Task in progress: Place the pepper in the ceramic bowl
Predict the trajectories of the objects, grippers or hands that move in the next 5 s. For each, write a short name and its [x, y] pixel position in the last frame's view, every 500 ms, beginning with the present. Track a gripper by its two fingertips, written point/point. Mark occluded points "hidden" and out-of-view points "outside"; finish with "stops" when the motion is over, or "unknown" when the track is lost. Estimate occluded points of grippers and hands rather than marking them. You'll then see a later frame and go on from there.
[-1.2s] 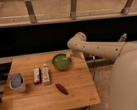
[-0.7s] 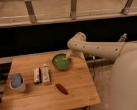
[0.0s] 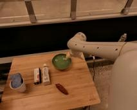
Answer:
robot's right gripper: [68, 58]/[82, 59] [68, 58]/[82, 59] [68, 58]/[82, 59] [58, 64]/[72, 60] [53, 73]/[65, 65] [53, 76]/[65, 68] [55, 83]/[67, 75] [55, 84]/[67, 75] [56, 87]/[67, 78] [57, 89]/[69, 80] [57, 91]/[68, 82]

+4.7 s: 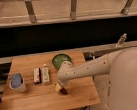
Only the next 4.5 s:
dark red pepper: [62, 89] [62, 89] [62, 89] [63, 87] [65, 81] [68, 70] [61, 60] [61, 59] [62, 59] [62, 61]
robot's right gripper: [57, 91]/[69, 81] [57, 92]/[68, 83] [60, 90]/[64, 85] [62, 88]/[62, 87] [64, 81]/[65, 80] [67, 69]/[68, 69] [61, 60]/[62, 59] [60, 58]/[62, 57] [57, 60]/[65, 56] [56, 61]/[67, 55]

